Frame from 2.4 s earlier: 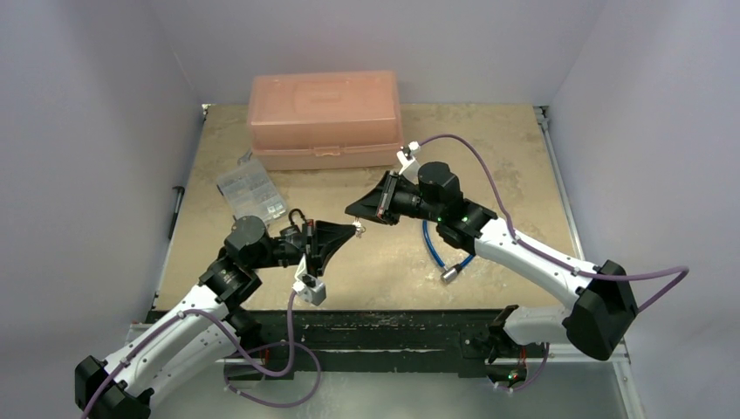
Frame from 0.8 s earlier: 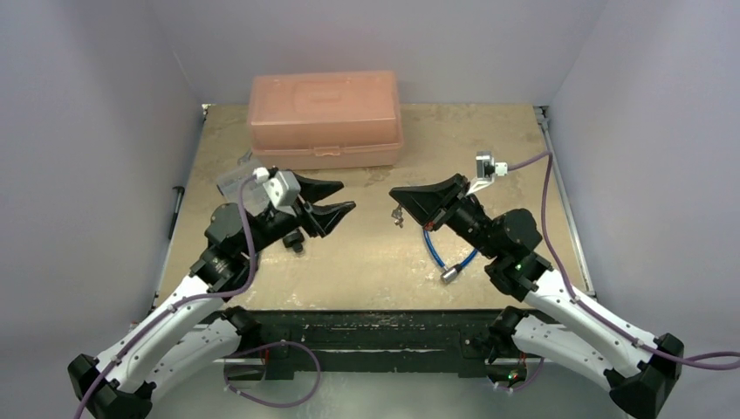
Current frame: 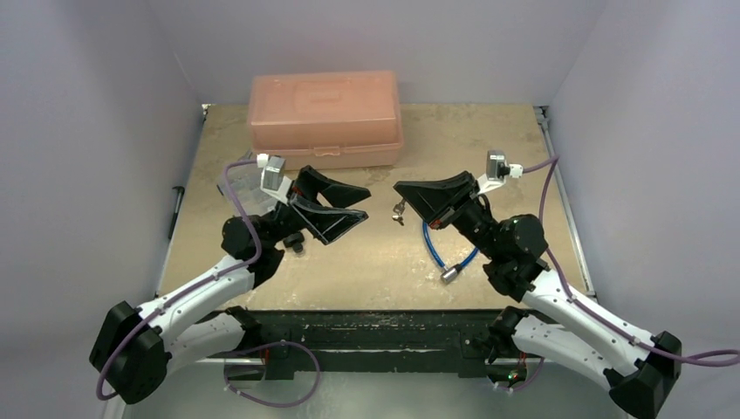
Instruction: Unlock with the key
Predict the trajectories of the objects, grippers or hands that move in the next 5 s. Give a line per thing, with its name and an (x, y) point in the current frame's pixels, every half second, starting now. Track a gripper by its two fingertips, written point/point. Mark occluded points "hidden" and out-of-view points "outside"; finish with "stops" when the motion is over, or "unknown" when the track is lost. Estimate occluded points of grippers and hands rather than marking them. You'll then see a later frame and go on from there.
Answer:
robot's left gripper: (368, 191)/(366, 212) (379, 199)/(375, 216) (386, 204)/(384, 213) (389, 205)/(388, 210) (391, 202)/(391, 206) (396, 200)/(395, 211) stops

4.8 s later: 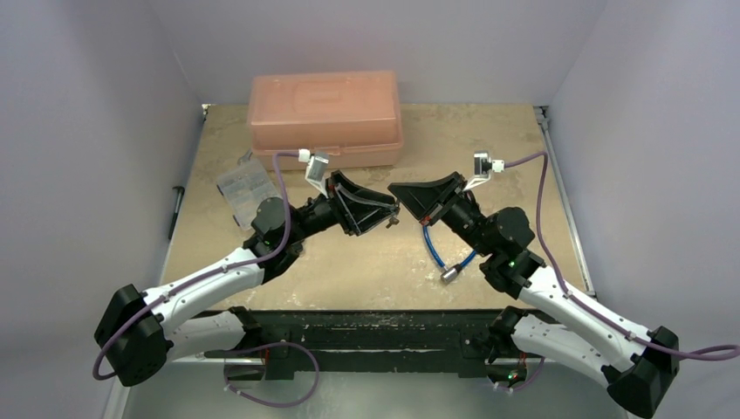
small silver keys on a ring: (394, 213) (397, 209) (399, 210) (400, 213) (402, 216) (401, 217) (400, 216) (401, 216) (394, 228) (383, 247) (377, 258)
robot's left gripper: (394, 199)/(397, 207) (398, 205)/(401, 213) (400, 209)/(403, 215) (402, 211)/(403, 213) (402, 211)/(403, 213) (403, 214)/(404, 216) (405, 214)/(406, 215) (402, 209)/(403, 211) (392, 227)/(394, 228) (383, 243)/(385, 245) (376, 256)/(378, 257)
robot's right gripper: (391, 184)/(391, 184) (392, 183)/(392, 182) (392, 182)/(393, 182) (394, 184)/(394, 184) (398, 189)/(398, 189) (404, 195)/(404, 194) (411, 202)/(412, 202) (416, 201)/(430, 198) (441, 218)/(468, 239) (436, 254)/(466, 274) (447, 258)/(472, 279)

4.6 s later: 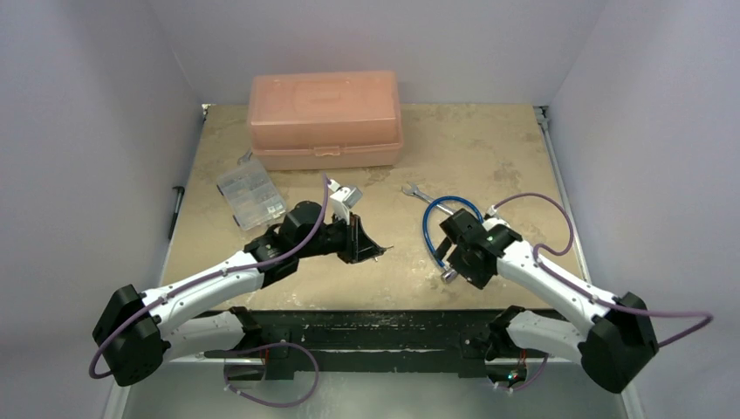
small silver keys on a ring: (380, 251) (376, 260) (376, 264) (376, 263) (380, 263) (385, 273) (386, 276) (389, 276) (392, 274) stops
blue cable lock: (451, 237) (451, 237) (451, 237) (451, 235) (449, 232) (435, 231) (426, 228) stops
robot's left gripper: (380, 249)/(382, 250) (376, 258)/(378, 259) (375, 262)/(377, 263) (376, 261)/(378, 262) (379, 260)/(381, 260) (384, 271)/(385, 271) (386, 275)/(387, 275) (390, 274)/(391, 274) (393, 273)/(394, 273) stops
robot's right gripper: (442, 258)/(470, 279) (449, 259)/(472, 278) (449, 266)/(462, 277) (451, 268)/(457, 273) (454, 254)/(459, 260) (437, 255)/(441, 262) (423, 257)/(427, 264) (417, 255)/(421, 262) stops

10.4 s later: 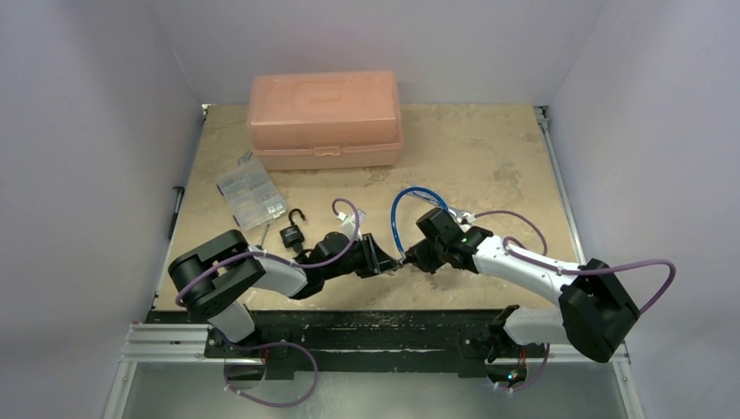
blue cable lock: (419, 225) (402, 228) (403, 228) (404, 228) (404, 228) (402, 228) (401, 228) (401, 229) (407, 229) (405, 227) (399, 224)
robot's left gripper: (395, 263)/(399, 263) (383, 256)/(394, 257) (378, 268)/(383, 268) (385, 269)/(386, 269) (390, 268)/(392, 268) (377, 261)/(387, 263) (376, 263)/(386, 267) (386, 269)/(392, 272) (392, 269)/(393, 270) (393, 265)/(394, 267) (392, 263)/(393, 264)

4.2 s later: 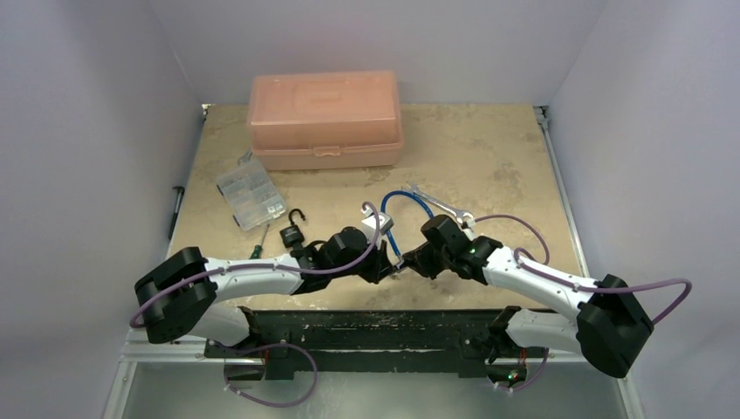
blue cable lock: (408, 229) (403, 226) (398, 223) (393, 224) (389, 228) (385, 231) (384, 234) (383, 235) (381, 235) (381, 235) (382, 229)
robot's left gripper: (393, 268)/(394, 269) (393, 265)/(394, 266) (391, 261)/(392, 263) (391, 260)/(392, 262) (392, 260)/(394, 267) (379, 248)/(397, 283) (357, 246)/(389, 266) (358, 257)/(385, 260) (369, 253)/(389, 252) (375, 249)/(389, 247) (386, 243)/(389, 242)

